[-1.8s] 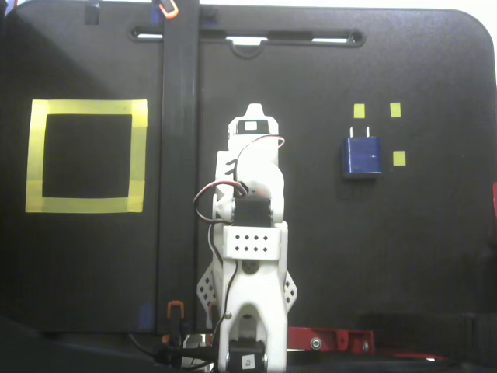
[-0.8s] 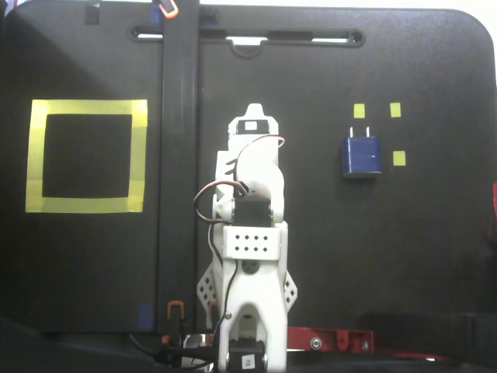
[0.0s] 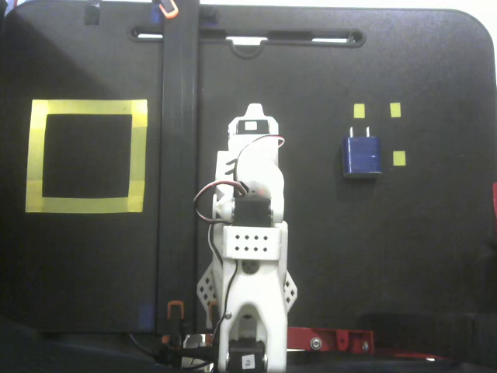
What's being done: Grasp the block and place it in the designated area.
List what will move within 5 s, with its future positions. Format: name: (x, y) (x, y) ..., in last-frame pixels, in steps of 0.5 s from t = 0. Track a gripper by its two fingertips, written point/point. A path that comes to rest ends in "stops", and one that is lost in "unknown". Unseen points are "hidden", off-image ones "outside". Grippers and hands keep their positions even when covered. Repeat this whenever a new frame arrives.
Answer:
gripper: (255, 106)/(255, 106) (255, 106)/(255, 106) (255, 106)/(255, 106) (255, 106)/(255, 106) (250, 106)/(250, 106) (254, 46)/(254, 46) (255, 32)/(255, 32) (298, 40)/(298, 40) (374, 73)/(374, 73) (404, 97)/(404, 97) (401, 95)/(401, 95)

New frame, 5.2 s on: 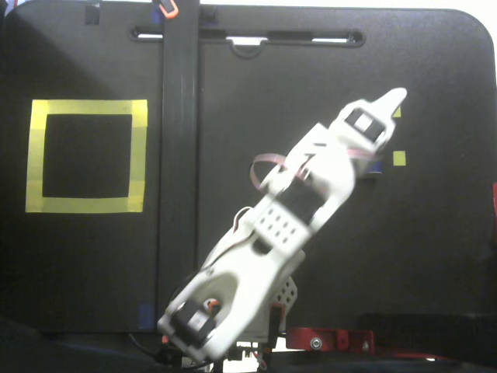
gripper: (407, 88)/(407, 88) (397, 92)/(398, 92) (388, 110)/(388, 110) (387, 130)/(387, 130) (382, 145)/(382, 145) (382, 149)/(382, 149) (388, 139)/(388, 139) (382, 138)/(382, 138) (380, 142)/(364, 141) (393, 139)/(320, 140) (400, 144)/(329, 147)

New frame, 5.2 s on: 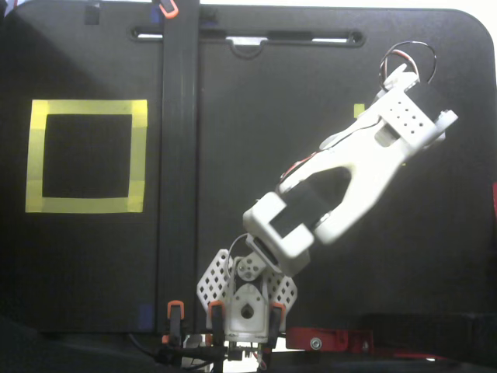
gripper: (400, 144)/(331, 147) (391, 150)/(325, 153) (384, 156)/(319, 159) (386, 155)/(325, 158) (385, 156)/(350, 158) (385, 157)/(350, 159) (390, 151)/(354, 152) (397, 134)/(359, 135) (400, 131)/(361, 132) (382, 115)/(343, 114) (321, 78)/(283, 74)

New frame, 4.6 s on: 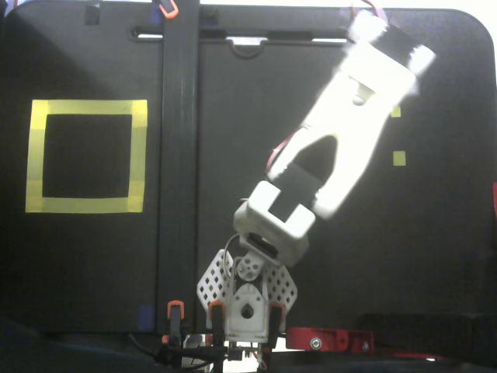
blue wall charger: hidden hidden hidden (124, 106) (101, 124) (89, 135) (87, 144) (89, 147) (91, 149) stops
gripper: (371, 107)/(332, 106) (304, 74)/(266, 69) (224, 67)/(186, 64) (153, 91)/(113, 89) (120, 123)/(80, 123) (112, 131)/(72, 132) (107, 142)/(70, 144) (113, 151)/(77, 154) (111, 148)/(76, 150) (115, 148)/(65, 152) (115, 149)/(58, 154)

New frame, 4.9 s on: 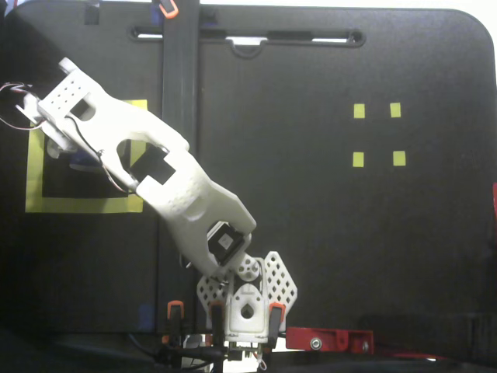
gripper: (115, 149)/(58, 154) (114, 144)/(55, 149) (108, 126)/(42, 127) (111, 123)/(51, 123) (110, 123)/(109, 123) (102, 116)/(102, 116) (105, 115)/(105, 115) (129, 97)/(129, 97) (222, 57)/(222, 57) (261, 54)/(261, 54) (266, 22)/(266, 22)

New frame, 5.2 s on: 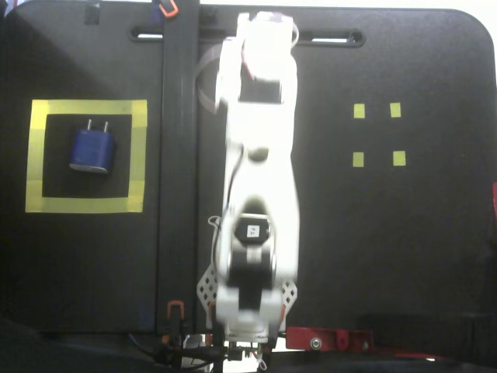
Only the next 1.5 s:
gripper: (267, 18)/(267, 18) (265, 28)/(265, 28) (260, 56)/(260, 56) (259, 82)/(259, 82)

